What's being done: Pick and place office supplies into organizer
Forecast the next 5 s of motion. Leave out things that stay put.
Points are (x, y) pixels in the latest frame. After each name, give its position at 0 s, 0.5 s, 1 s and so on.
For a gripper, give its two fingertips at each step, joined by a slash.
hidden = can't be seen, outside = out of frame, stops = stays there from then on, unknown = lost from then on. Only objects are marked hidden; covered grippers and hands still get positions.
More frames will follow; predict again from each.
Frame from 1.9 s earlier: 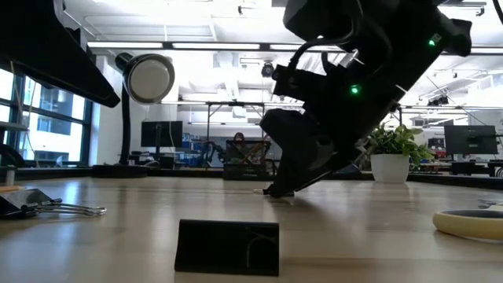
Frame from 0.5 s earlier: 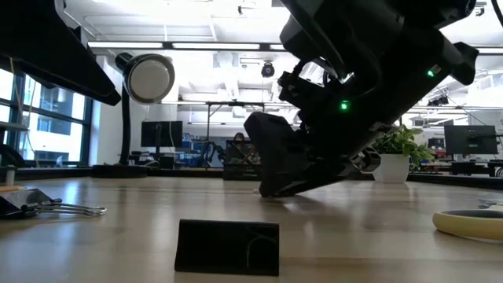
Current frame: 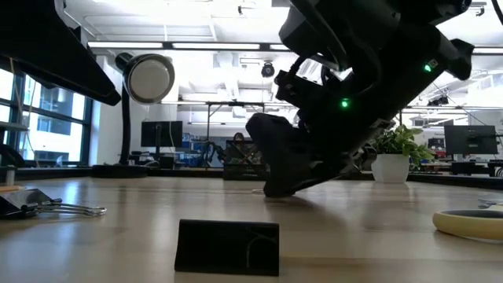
small black binder clip: (273, 193) (269, 160) (261, 151) (252, 143) (248, 139) hidden hidden hidden hidden hidden hidden
robot's left gripper: (117, 76)/(111, 65) (117, 77)/(110, 65) (117, 77)/(110, 66) (118, 76)/(111, 65) (119, 75)/(112, 65) (120, 75)/(113, 64) (118, 76)/(111, 65) (92, 87)/(74, 75) (68, 119)/(3, 93) (58, 172)/outside (44, 180)/outside
robot's right gripper: (277, 199)/(291, 196) (269, 159)/(281, 156) (239, 137)/(247, 134) (246, 140)/(253, 139) (247, 137)/(253, 135) (247, 138)/(256, 134) (246, 148)/(253, 143) (241, 117)/(244, 117) (274, 138)/(270, 136) (301, 166)/(293, 158) (304, 168)/(296, 159)

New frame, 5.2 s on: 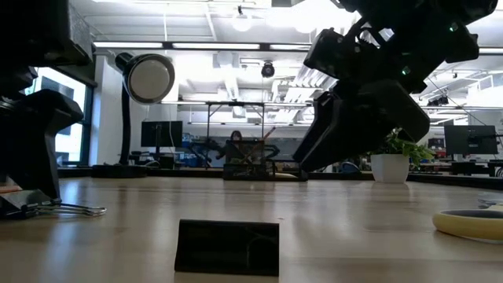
large black binder clip: (44, 204) (44, 204) (54, 201) (104, 185) (155, 169) (204, 155) (241, 145) (241, 135) hidden hidden hidden
robot's left gripper: (46, 180)/outside (49, 187)/outside (49, 191)/outside (49, 188)/(17, 193) (106, 166)/(91, 166) (205, 133)/(204, 132) (233, 128)/(235, 132) (234, 122)/(236, 126) (235, 130)/(237, 135) (234, 130)/(237, 136) (233, 125)/(238, 136)
robot's right gripper: (304, 168)/(296, 160) (306, 169)/(298, 161) (308, 171)/(300, 163) (308, 172)/(300, 163) (310, 143)/(305, 142) (353, 93)/(350, 94) (353, 90)/(355, 87) (357, 101)/(360, 96) (365, 96)/(369, 95) (366, 92)/(369, 92) (364, 90)/(368, 89)

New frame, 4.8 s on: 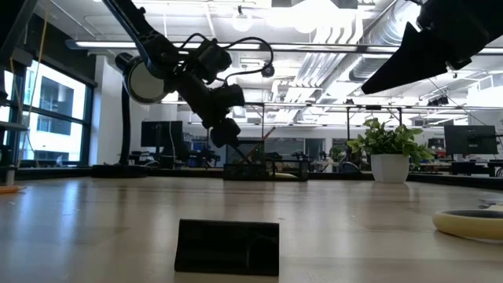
robot's left gripper: (232, 128)/(237, 137) (231, 117)/(235, 124) (214, 108)/(214, 109) (183, 78)/(176, 67) (66, 130)/(54, 123) outside outside outside outside outside outside
robot's right gripper: (364, 90)/(368, 89) (364, 90)/(368, 90) (363, 89)/(367, 90) (361, 86)/(366, 88) (349, 80)/(353, 84) (312, 100)/(315, 99) (298, 101)/(298, 97) (307, 117)/(304, 108) (315, 126)/(312, 117) stops

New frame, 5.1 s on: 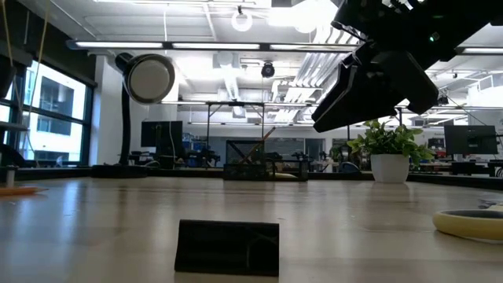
orange pencil: (17, 191) (45, 187) (109, 178) (150, 177) (153, 190) (155, 201) (154, 201) (153, 201) (153, 201) (164, 169) (233, 109)
robot's left gripper: outside outside (122, 159)/(122, 159) (160, 146)/(160, 146) (162, 144)/(162, 143) (151, 141)/(151, 141) (133, 60)/(133, 60) (96, 4)/(96, 4) (98, 3)/(98, 3) outside outside
robot's right gripper: (317, 128)/(314, 119) (315, 125)/(311, 118) (309, 114)/(303, 111) (269, 95)/(261, 88) (226, 144)/(219, 125) (221, 170)/(214, 162) (237, 181)/(232, 177) (205, 203)/(204, 198) (214, 221)/(213, 217) (211, 199)/(211, 198) (242, 101)/(242, 101)

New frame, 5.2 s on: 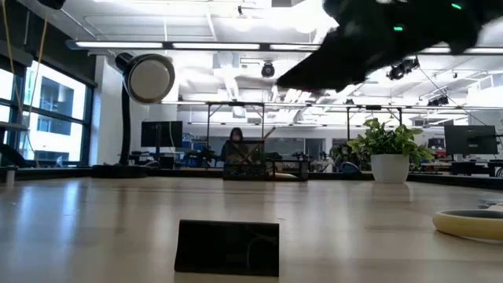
orange pencil: (271, 83) (300, 57) (328, 30) (357, 4) (351, 11) (346, 17) (320, 29) (303, 37) (299, 40) (299, 44) (298, 49)
robot's right gripper: (277, 86)/(277, 87) (337, 18)/(337, 19) outside outside outside (343, 11)/(343, 12) (334, 31)/(333, 33) (303, 33)/(301, 37) (303, 12)/(297, 26) (297, 15)/(294, 24) (292, 38)/(292, 39)

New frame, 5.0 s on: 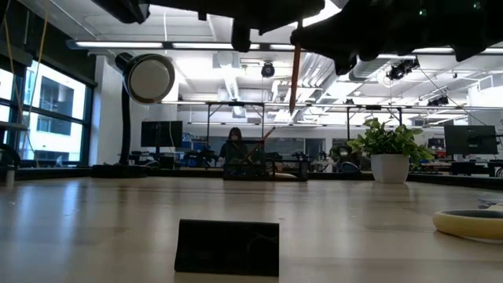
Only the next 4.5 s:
orange pencil: (298, 49) (272, 59) (247, 69) (241, 111) (241, 127) (241, 144) stops
robot's left gripper: outside (257, 3)/outside outside (196, 28)/(194, 18) (197, 27)/(196, 18) (199, 12)/(197, 1) (197, 20)/(195, 9) (197, 22)/(194, 12) (204, 9)/outside (209, 28)/(207, 17)
robot's right gripper: (292, 38)/(292, 39) (281, 59)/(281, 59) (245, 69)/(245, 69) (240, 115)/(240, 115) (246, 134)/(247, 135) (246, 136)/(250, 137) (246, 102)/(249, 104) (280, 104)/(282, 107) (347, 96)/(340, 106) (420, 85)/(395, 96)

